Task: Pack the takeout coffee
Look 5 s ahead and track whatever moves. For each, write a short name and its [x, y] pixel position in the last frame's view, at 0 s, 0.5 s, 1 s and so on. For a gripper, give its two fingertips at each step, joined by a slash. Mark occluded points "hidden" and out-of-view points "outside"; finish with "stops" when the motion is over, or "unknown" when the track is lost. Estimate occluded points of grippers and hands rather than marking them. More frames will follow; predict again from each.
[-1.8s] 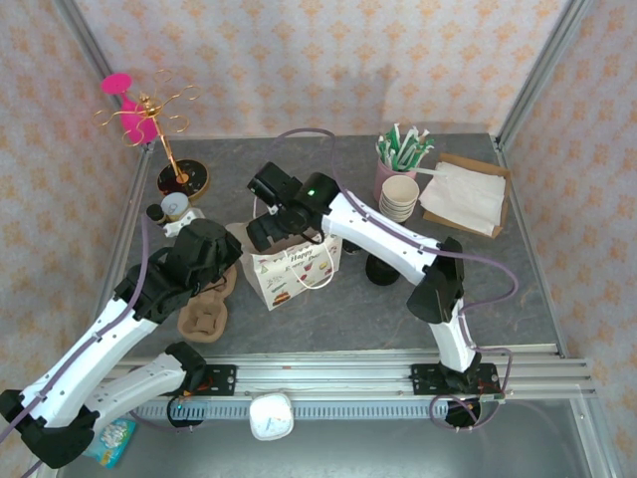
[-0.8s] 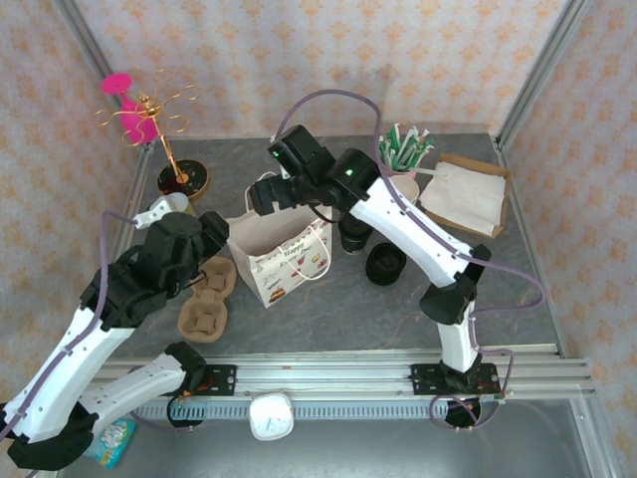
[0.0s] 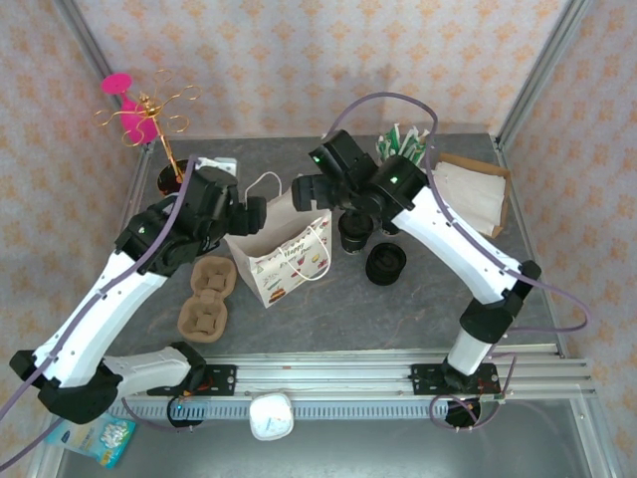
robot's left gripper: [218, 200]/[256, 203] [236, 195]/[272, 205] [248, 196]/[268, 203] [256, 204]/[257, 204] [257, 211]/[257, 211] [252, 207]/[252, 206] [251, 215]/[252, 215] [248, 217]/[249, 217] [250, 218]/[251, 218] stops
robot's right gripper: [303, 194]/[345, 188] [332, 193]/[374, 194] [334, 194]/[376, 195] [332, 199]/[373, 198] [331, 202]/[372, 200] [307, 187]/[345, 185] [279, 206]/[302, 205] [277, 218]/[292, 218] [279, 209]/[298, 208] [283, 206]/[306, 205] [285, 203]/[310, 202]

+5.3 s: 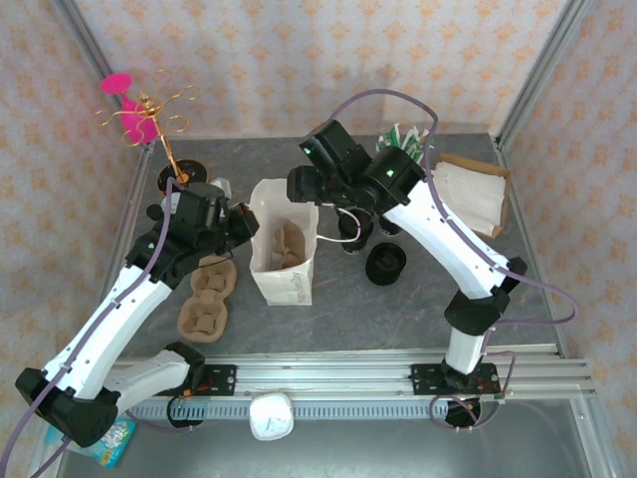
white printed paper bag: [285, 240] [284, 240] [283, 237] [278, 234] [274, 233] stops
brown pulp cup carrier: [289, 249] [288, 248] [283, 245] [277, 244] [273, 244] [273, 243] stops
black lidded coffee cup: [354, 231] [354, 231] [354, 231] [354, 231] [354, 231] [354, 231] [354, 231] [354, 231] [357, 229] [354, 218] [337, 195]
robot's left gripper: [254, 221]/[255, 220] [255, 220]/[256, 220] [248, 220]/[249, 220] [244, 218]/[244, 218] [238, 218]/[238, 218] [237, 218]/[238, 218] [237, 218]/[238, 218] [237, 218]/[238, 218] [237, 218]/[238, 218] [236, 216]/[237, 215] [241, 211]/[242, 211]
robot's right gripper: [295, 188]/[322, 189] [313, 176]/[344, 180] [356, 193]/[388, 200] [348, 214]/[377, 219] [344, 221]/[373, 225] [343, 223]/[371, 226] [344, 224]/[370, 225] [343, 225]/[371, 225] [346, 224]/[369, 224] [361, 214]/[385, 214] [370, 180]/[395, 182]

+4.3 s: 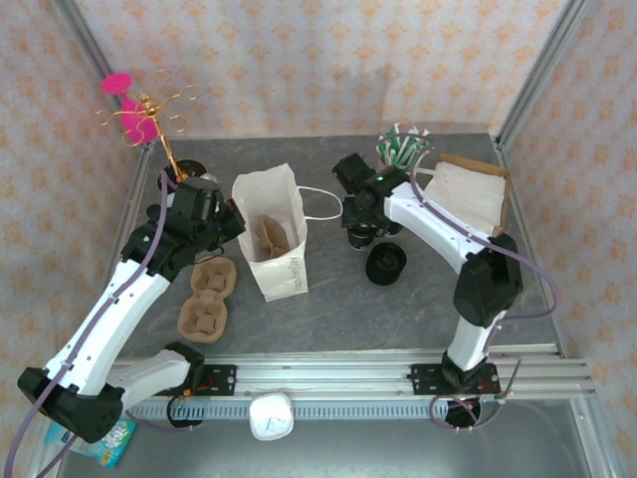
white printed paper bag: [273, 232] [275, 230] [277, 228] [275, 224] [271, 218] [275, 217] [280, 224] [284, 230] [287, 230] stops
brown pulp cup carrier: [274, 242] [274, 239] [275, 237] [271, 231] [263, 223] [268, 223] [275, 231] [282, 238] hidden hidden hidden
black lidded coffee cup: [361, 227] [344, 204] [327, 181] [308, 171] [294, 176] [293, 179] [289, 204] [293, 225] [293, 233] [292, 237] [293, 238]
robot's left gripper: [237, 217]/[238, 217] [239, 213]/[239, 213] [244, 209]/[245, 208] [247, 206]/[248, 206] [242, 191]/[242, 190] [242, 191]/[242, 191] [246, 202]/[246, 201] [250, 209]/[250, 209] stops
robot's right gripper: [353, 220]/[376, 220] [367, 201]/[391, 202] [354, 156]/[380, 157] [305, 169]/[330, 166] [296, 174]/[321, 171] [297, 174]/[321, 171] [290, 204]/[314, 200] [289, 227]/[312, 222] [283, 232]/[306, 227] [286, 241]/[308, 235] [275, 246]/[296, 240]

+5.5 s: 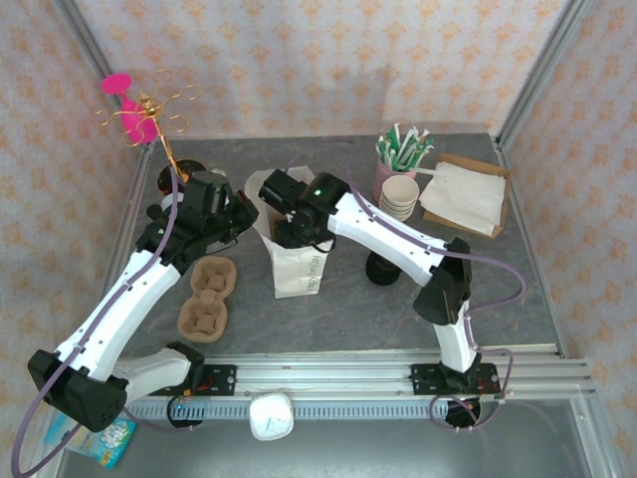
robot's right gripper: [288, 247]/[310, 241] [275, 253]/[296, 248] [277, 250]/[298, 243] [284, 255]/[304, 248] [284, 254]/[304, 247] [283, 256]/[303, 249] [282, 251]/[302, 245] [282, 256]/[302, 250] [281, 256]/[303, 249] [279, 256]/[304, 248] [277, 250]/[304, 241]

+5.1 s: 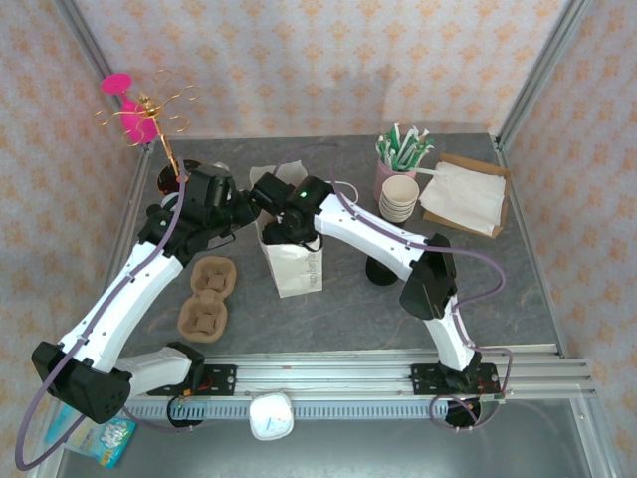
robot's left gripper: [244, 209]/[254, 203] [242, 209]/[257, 202] [243, 209]/[257, 201] [241, 203]/[256, 195] [239, 200]/[255, 191] [238, 197]/[254, 188] [238, 199]/[254, 190] [237, 199]/[254, 190] [231, 203]/[248, 194] [228, 206]/[246, 197] [225, 206]/[244, 196]
robot's right gripper: [277, 248]/[303, 240] [275, 242]/[298, 234] [275, 238]/[296, 231] [272, 232]/[294, 225] [271, 223]/[293, 217] [275, 217]/[297, 211] [281, 229]/[302, 223] [283, 240]/[303, 233] [284, 247]/[304, 239] [283, 251]/[303, 244] [282, 254]/[301, 248]

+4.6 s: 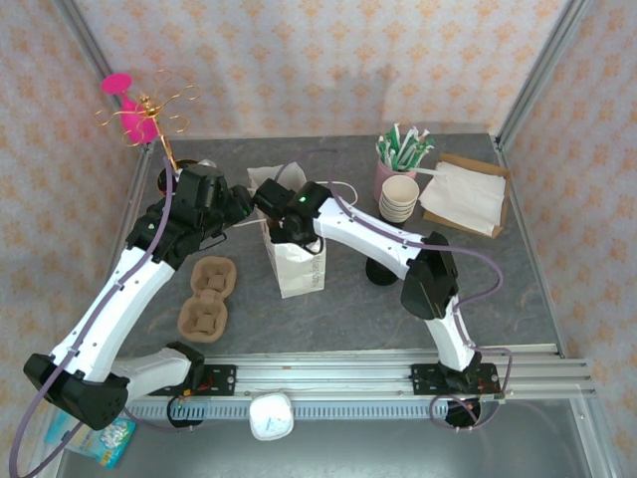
robot's right gripper: [283, 252]/[302, 245] [282, 255]/[301, 248] [283, 254]/[304, 247] [284, 253]/[308, 244] [280, 250]/[312, 238] [275, 247]/[310, 234] [272, 245]/[308, 232] [270, 242]/[305, 229] [272, 239]/[302, 229] [274, 237]/[299, 228] [276, 234]/[295, 227]

